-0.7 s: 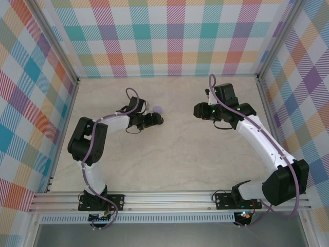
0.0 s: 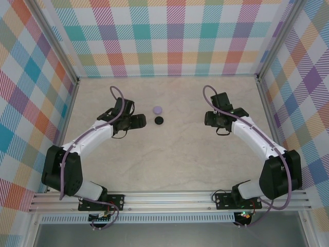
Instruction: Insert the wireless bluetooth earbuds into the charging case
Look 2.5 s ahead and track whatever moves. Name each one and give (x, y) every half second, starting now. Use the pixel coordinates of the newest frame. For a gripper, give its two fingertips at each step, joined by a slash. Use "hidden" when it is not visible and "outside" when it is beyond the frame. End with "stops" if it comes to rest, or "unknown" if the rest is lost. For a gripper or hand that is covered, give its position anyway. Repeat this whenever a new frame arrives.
robot's left gripper: (128, 123)/(142, 121) (107, 128)/(124, 127) (107, 128)/(124, 128) (106, 121)/(122, 120) stops
robot's right gripper: (209, 119)/(218, 120) (216, 128)/(227, 128) (220, 127)/(233, 128) (221, 121)/(233, 121) (217, 121)/(232, 121) (216, 119)/(233, 119)

